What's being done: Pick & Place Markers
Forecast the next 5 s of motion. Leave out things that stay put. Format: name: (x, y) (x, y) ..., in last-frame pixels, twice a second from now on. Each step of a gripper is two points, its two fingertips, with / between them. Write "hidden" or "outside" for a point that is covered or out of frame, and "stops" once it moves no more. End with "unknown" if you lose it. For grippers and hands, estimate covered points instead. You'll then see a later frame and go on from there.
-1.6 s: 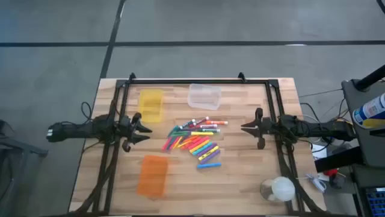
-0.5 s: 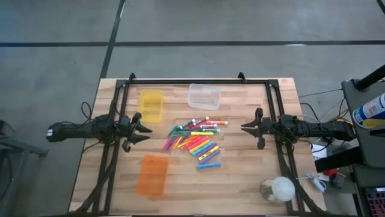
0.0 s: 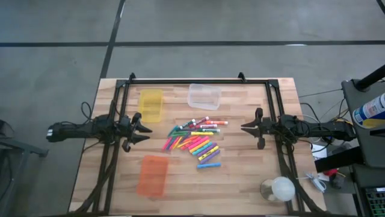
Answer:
orange and white marker: (217, 122) (217, 122) (217, 122) (217, 122) (217, 122) (217, 122) (217, 122) (217, 122) (217, 122) (212, 115) (208, 108)
robot's left gripper: (152, 133)/(150, 138) (152, 133)/(150, 138) (152, 133)/(150, 138) (152, 128)/(151, 134) (149, 116)/(147, 116) (147, 112)/(144, 111) stops
robot's right gripper: (240, 129)/(240, 127) (240, 128)/(240, 126) (245, 120)/(245, 119) (252, 108)/(251, 108) (227, 125)/(227, 124) (219, 132)/(220, 127) (219, 125)/(220, 120) (222, 125)/(222, 121) (223, 127)/(223, 123) (221, 123)/(221, 122) (219, 124)/(219, 122)

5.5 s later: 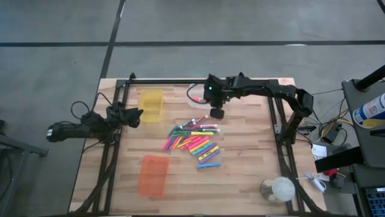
orange and white marker: (204, 101) (204, 89) (201, 93) (202, 99) (202, 99) (202, 99) hidden (202, 99) stops
robot's right gripper: (211, 103)/(211, 101) (210, 95)/(210, 92) (207, 98)/(207, 96) (203, 97)/(204, 92) (197, 99)/(198, 93) (194, 116)/(194, 110) (197, 144)/(196, 137) (207, 160)/(206, 154) (210, 170)/(209, 165) (213, 168)/(213, 163) (210, 168)/(210, 166)

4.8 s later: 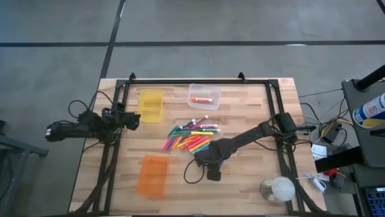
blue marker: hidden hidden (162, 153) (158, 156) (155, 139) (154, 127) (151, 134) (149, 146) (146, 157) (149, 170) (154, 178)
green and white marker: (187, 124) (185, 122) (183, 119) (182, 118) (182, 118) hidden hidden hidden (182, 118) stops
robot's left gripper: (144, 117)/(140, 116) (144, 117)/(140, 116) (143, 117)/(139, 115) (141, 120)/(136, 119) (145, 117)/(140, 119) (156, 117)/(152, 121) (155, 119)/(151, 121) (154, 124)/(153, 125) (150, 151)/(150, 151) (152, 166)/(154, 167) (156, 171)/(158, 172)
robot's right gripper: (212, 167)/(212, 164) (199, 169)/(199, 167) (169, 156)/(169, 153) (158, 158)/(158, 156) (155, 140)/(156, 138) (153, 131)/(155, 129) (152, 127)/(154, 125) (158, 141)/(161, 135) (189, 148)/(193, 141) (203, 140)/(205, 133) (205, 137)/(206, 130)

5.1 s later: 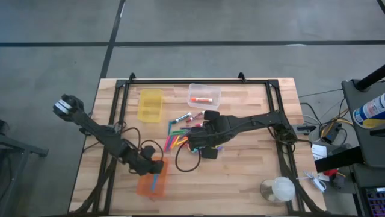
blue marker: (155, 179) (164, 178) stops
purple marker: (212, 153) (212, 153) (212, 153) hidden (212, 153) (211, 153) (206, 152) (202, 151) (190, 143) (174, 130) (167, 124)
robot's left gripper: (157, 172)/(160, 173) (162, 167)/(166, 167) (162, 142)/(164, 143) (157, 135)/(158, 137) (159, 134)/(160, 135) (159, 134)/(160, 135) (159, 134)/(160, 135) (159, 133)/(160, 135) (161, 124)/(161, 129) (160, 120)/(160, 125) (162, 118)/(162, 123)
robot's right gripper: (205, 137)/(206, 130) (206, 138)/(206, 130) (210, 138)/(211, 131) (217, 154)/(216, 147) (220, 156)/(218, 151) (218, 153)/(217, 149) (220, 153)/(219, 150) (213, 155)/(212, 153) (190, 149)/(190, 147) (178, 135)/(178, 133) (174, 132)/(174, 130)

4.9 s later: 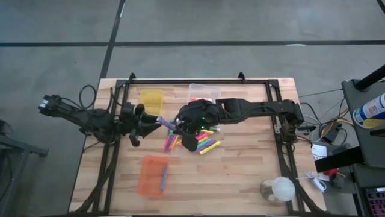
purple marker: (167, 124) (166, 123) (165, 124) (161, 135) (152, 166) (153, 174) (158, 178) stops
robot's left gripper: (162, 118)/(161, 123) (164, 118)/(164, 121) (164, 118)/(163, 119) (162, 124)/(161, 125) (151, 160)/(152, 161) (153, 169)/(156, 170) (155, 171)/(159, 171) (157, 163)/(160, 164) (154, 132)/(155, 133) (149, 124)/(148, 126) (149, 124)/(148, 127)
robot's right gripper: (174, 132)/(175, 130) (172, 133)/(173, 130) (172, 134)/(172, 130) (182, 136)/(182, 131) (194, 133)/(194, 129) (197, 134)/(197, 130) (197, 131)/(197, 127) (198, 131)/(198, 128) (208, 136)/(208, 133) (212, 145)/(211, 142) (216, 149)/(214, 142)

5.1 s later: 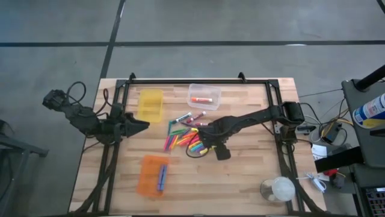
yellow marker: (210, 148) (210, 148) (211, 148) (205, 148) (194, 145) (171, 129) (162, 119) (159, 116) (158, 115) (158, 117) (159, 121)
robot's left gripper: (149, 124)/(148, 126) (149, 123)/(148, 125) (149, 122)/(148, 124) (149, 121)/(148, 123) (149, 121)/(148, 124) (152, 121)/(152, 125) (155, 116)/(155, 121) (154, 110)/(155, 114) (157, 110)/(157, 114) (157, 113)/(157, 114) (159, 123)/(159, 124)
robot's right gripper: (217, 150)/(214, 143) (215, 150)/(213, 144) (218, 150)/(216, 145) (214, 150)/(214, 148) (199, 148)/(199, 146) (175, 135)/(175, 133) (167, 127)/(168, 124) (164, 126)/(165, 124) (163, 126)/(164, 124) (163, 127)/(164, 125) (168, 133)/(170, 128)

